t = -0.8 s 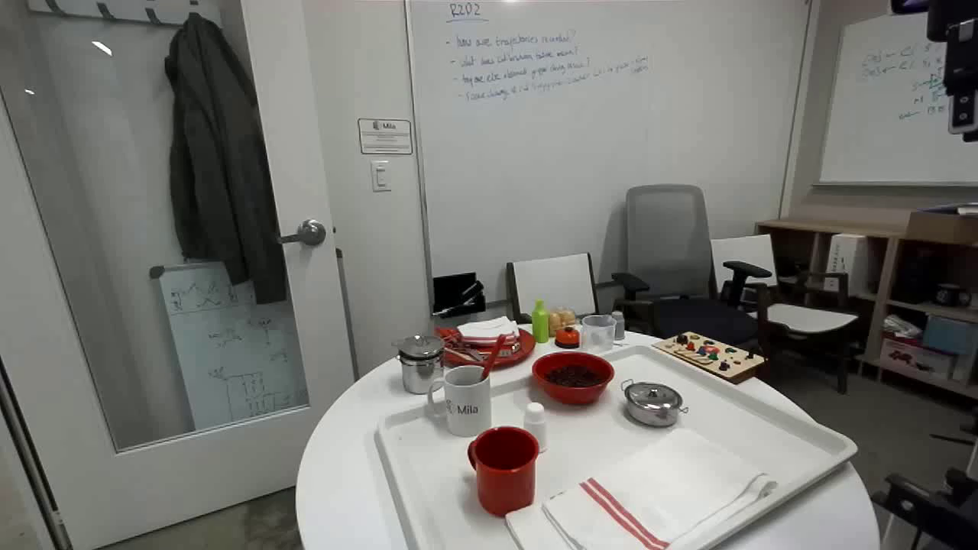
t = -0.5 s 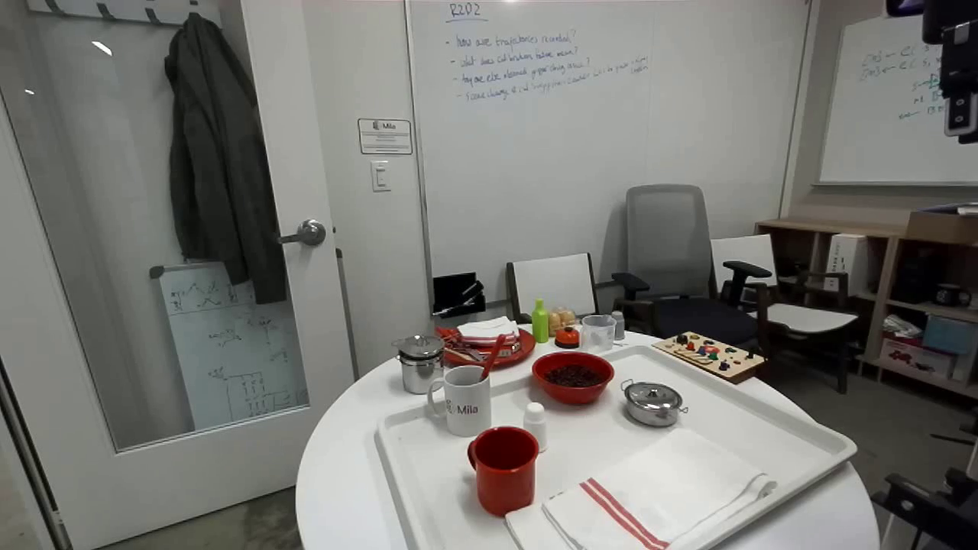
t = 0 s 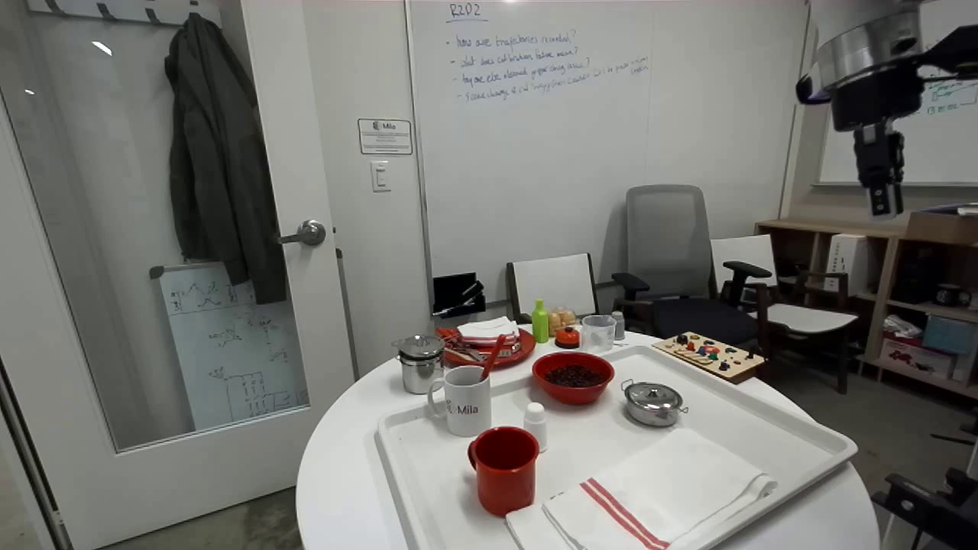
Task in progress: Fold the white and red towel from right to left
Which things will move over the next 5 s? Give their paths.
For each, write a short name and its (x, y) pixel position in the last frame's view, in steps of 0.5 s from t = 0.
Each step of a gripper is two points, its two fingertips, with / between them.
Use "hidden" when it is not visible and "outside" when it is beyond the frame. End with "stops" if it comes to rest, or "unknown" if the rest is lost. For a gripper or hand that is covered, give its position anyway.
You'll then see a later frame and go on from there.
gripper: (891, 217)/(882, 223) (847, 290)/(814, 309) (841, 302)/(804, 323) (813, 323)/(782, 345) (759, 373)/(739, 399) (753, 410)/(733, 434) (745, 424)/(718, 443) (739, 435)/(711, 453) (741, 445)/(716, 460) (738, 458)/(729, 464) (730, 458)/(727, 460)

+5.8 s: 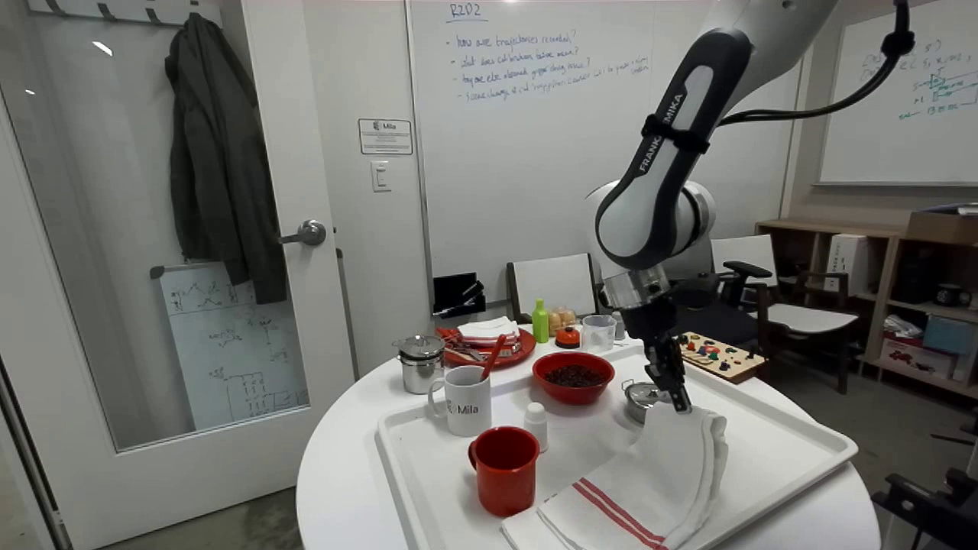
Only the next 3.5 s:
white towel with red stripes: (636, 489) (639, 487) (639, 483) (626, 492) (617, 501) (610, 509) stops
gripper: (686, 410)/(685, 413) (693, 418)/(694, 422) (687, 409)/(691, 413) (644, 424)/(649, 428) (595, 437)/(599, 442) (581, 460)/(586, 465) (563, 455)/(589, 483) (555, 440)/(594, 481)

